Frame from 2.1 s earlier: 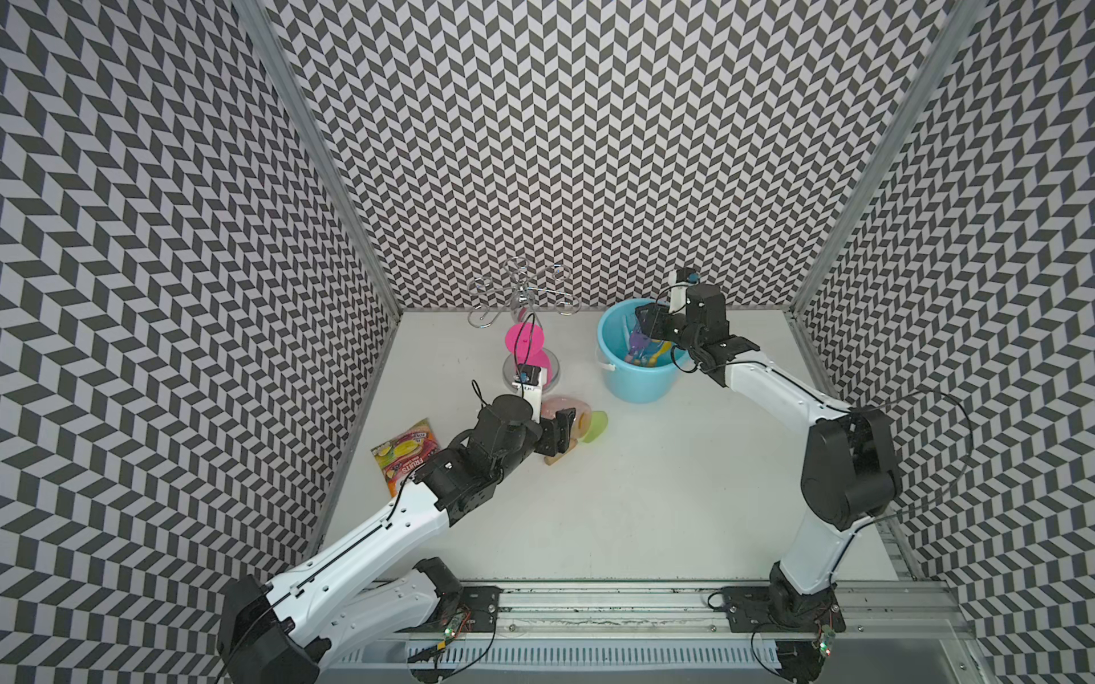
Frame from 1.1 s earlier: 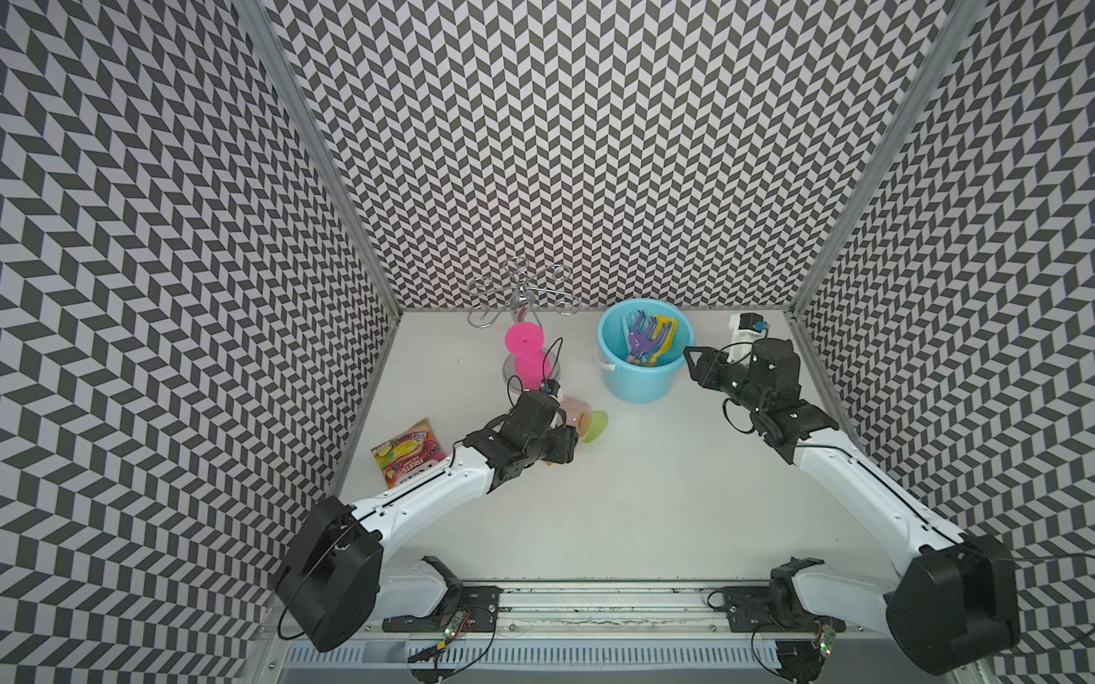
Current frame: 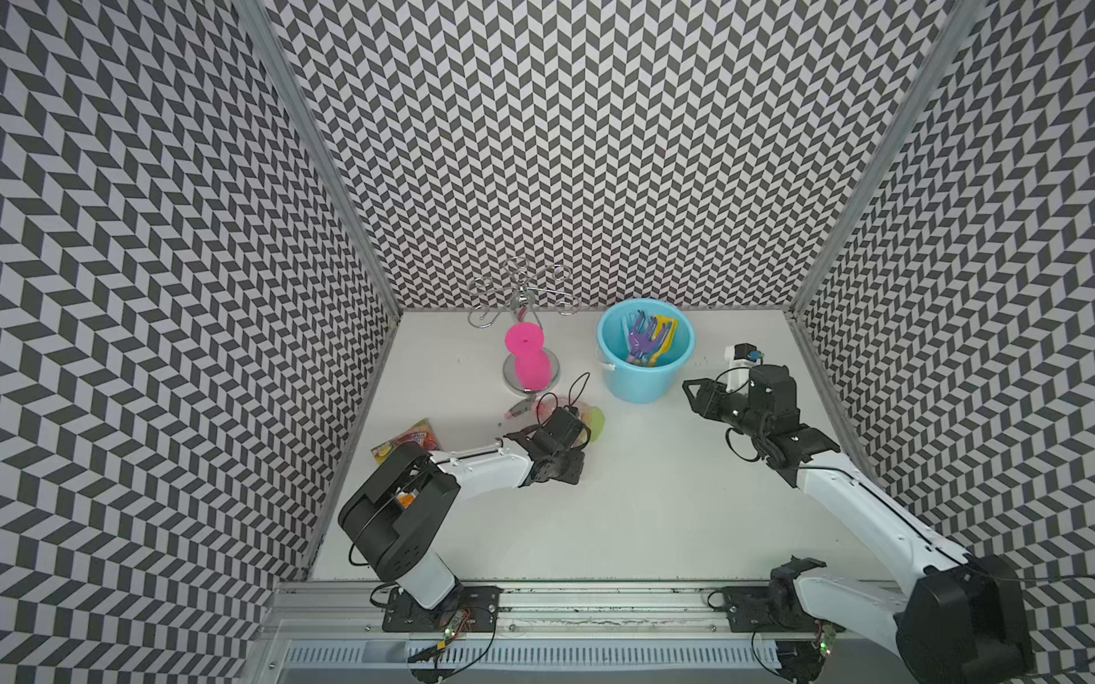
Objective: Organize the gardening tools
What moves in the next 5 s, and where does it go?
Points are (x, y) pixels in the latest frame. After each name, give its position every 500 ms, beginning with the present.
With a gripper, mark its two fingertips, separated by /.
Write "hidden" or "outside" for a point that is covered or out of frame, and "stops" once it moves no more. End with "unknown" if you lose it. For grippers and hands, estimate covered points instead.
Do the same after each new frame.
green trowel with wooden handle: (580, 436) (597, 427) (615, 417) (628, 373) (646, 374) (647, 370) (643, 363) (642, 351) (662, 301) (648, 303) (631, 321)
robot's left gripper: (564, 463)/(579, 468) (583, 478)/(592, 482) (593, 456)/(602, 461) (608, 411)/(619, 415) (623, 417)/(634, 423) (626, 413)/(637, 419) (619, 410)/(634, 418) (607, 394)/(644, 414) (549, 398)/(588, 409) (531, 413)/(569, 419) (522, 415)/(559, 418)
robot's right gripper: (683, 384)/(701, 388) (682, 390)/(699, 395) (671, 393)/(688, 396) (648, 392)/(659, 388) (638, 382)/(646, 380) (636, 383)/(639, 382) (633, 376)/(634, 376) (634, 361)/(636, 361) (656, 302)/(658, 303) (644, 301)/(646, 302) (627, 325)/(630, 324)

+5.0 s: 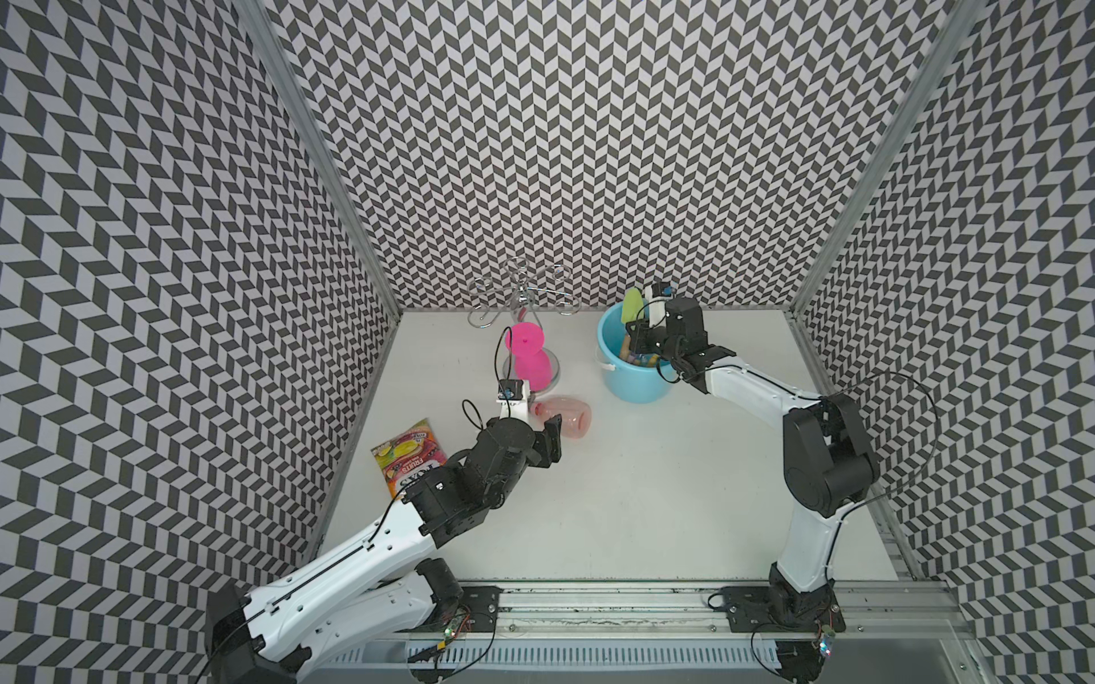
translucent pink spray bottle: (554, 414) (554, 414) (554, 414) (554, 414) (554, 414) (554, 414) (551, 415) (554, 425) (559, 437) (566, 451) (574, 463)
robot's left gripper: (522, 415)/(559, 418) (517, 414)/(553, 414) (511, 412)/(554, 411) (490, 407)/(534, 401) (486, 406)/(530, 399) (486, 407)/(529, 399) (486, 408)/(529, 401) (486, 409)/(529, 402) (489, 411)/(531, 404) (512, 431)/(547, 427) (538, 458)/(568, 451)
robot's right gripper: (627, 325)/(630, 324) (619, 320)/(636, 320) (620, 304)/(656, 302) (591, 370)/(620, 351) (570, 432)/(596, 406) (562, 429)/(590, 405) (554, 429)/(581, 405) (550, 428)/(577, 403) (555, 437)/(578, 415) (576, 473)/(599, 447) (584, 486)/(609, 459)

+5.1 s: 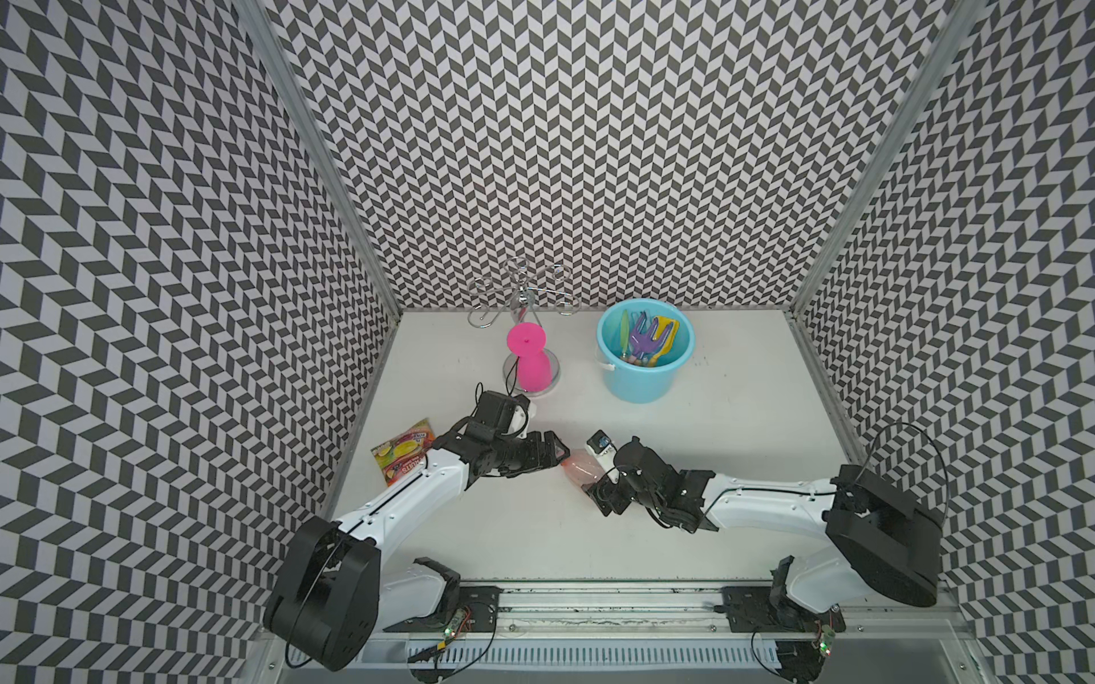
translucent pink spray bottle: (577, 467) (574, 471) (573, 474) (569, 477) (569, 478) (571, 475) (565, 465) (557, 461) (575, 450) (591, 435) (595, 418)
robot's left gripper: (540, 462)/(569, 453) (545, 466)/(571, 455) (548, 470)/(572, 458) (552, 467)/(572, 457) (557, 462)/(567, 456) (556, 459)/(567, 454) (547, 442)/(558, 437) (535, 432)/(547, 429) (553, 414)/(567, 416) (580, 401)/(596, 406) (583, 393)/(598, 398)
robot's right gripper: (584, 487)/(609, 460) (579, 491)/(607, 464) (578, 497)/(606, 470) (567, 507)/(597, 472) (565, 502)/(597, 466) (578, 486)/(614, 454) (593, 464)/(634, 438) (604, 445)/(645, 425) (627, 408)/(666, 398) (665, 392)/(702, 392) (673, 397)/(708, 400)

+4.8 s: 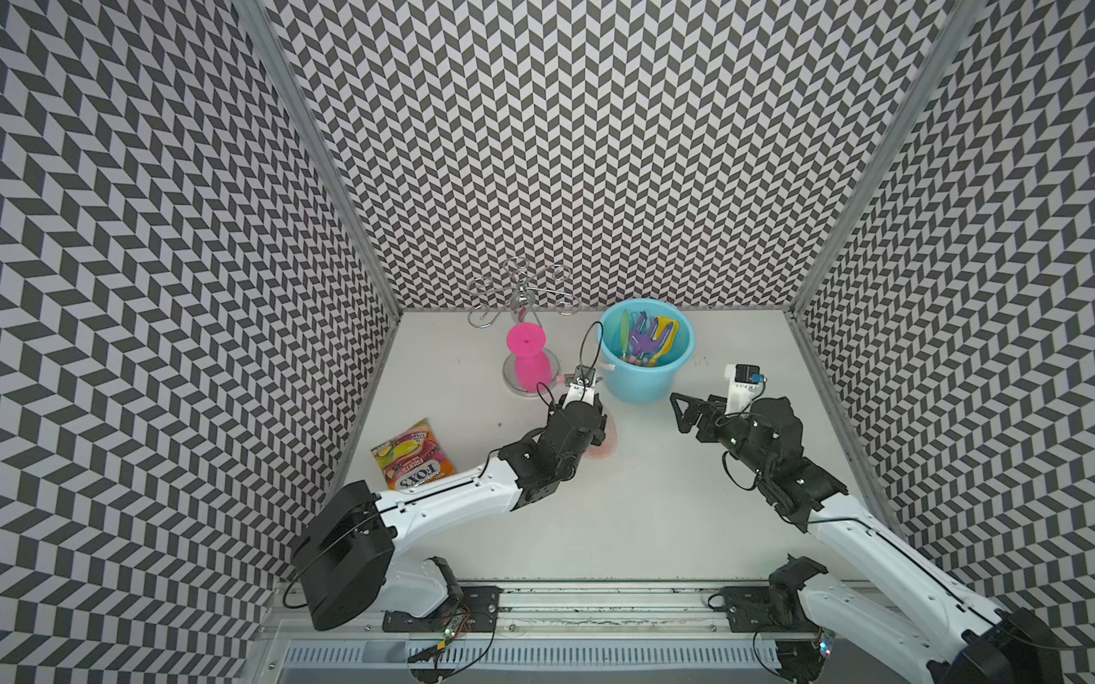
robot's left gripper: (581, 392)/(597, 396) (584, 391)/(599, 395) (586, 393)/(600, 397) (587, 394)/(602, 397) (591, 396)/(605, 399) (586, 403)/(614, 411) (582, 409)/(623, 422) (567, 415)/(614, 429) (504, 393)/(553, 394) (430, 369)/(477, 355) (406, 400)/(446, 382)
robot's right gripper: (672, 396)/(708, 398) (675, 399)/(710, 402) (675, 400)/(710, 402) (676, 400)/(710, 403) (675, 401)/(709, 404) (673, 404)/(707, 406) (673, 404)/(706, 406) (674, 402)/(708, 404) (671, 373)/(706, 376) (701, 338)/(744, 349) (734, 366)/(779, 381)

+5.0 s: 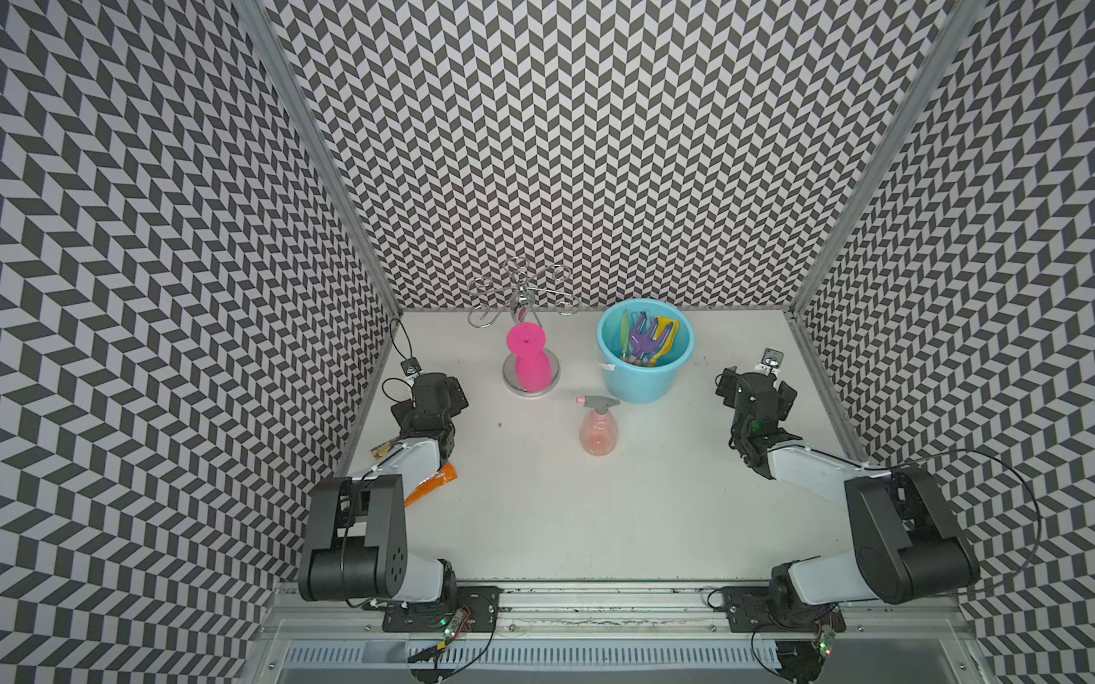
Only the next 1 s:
robot's left gripper: (407, 403)/(448, 385) (426, 405)/(468, 395) (433, 398)/(476, 392)
robot's right gripper: (735, 368)/(780, 383) (745, 398)/(790, 411) (734, 385)/(779, 394)

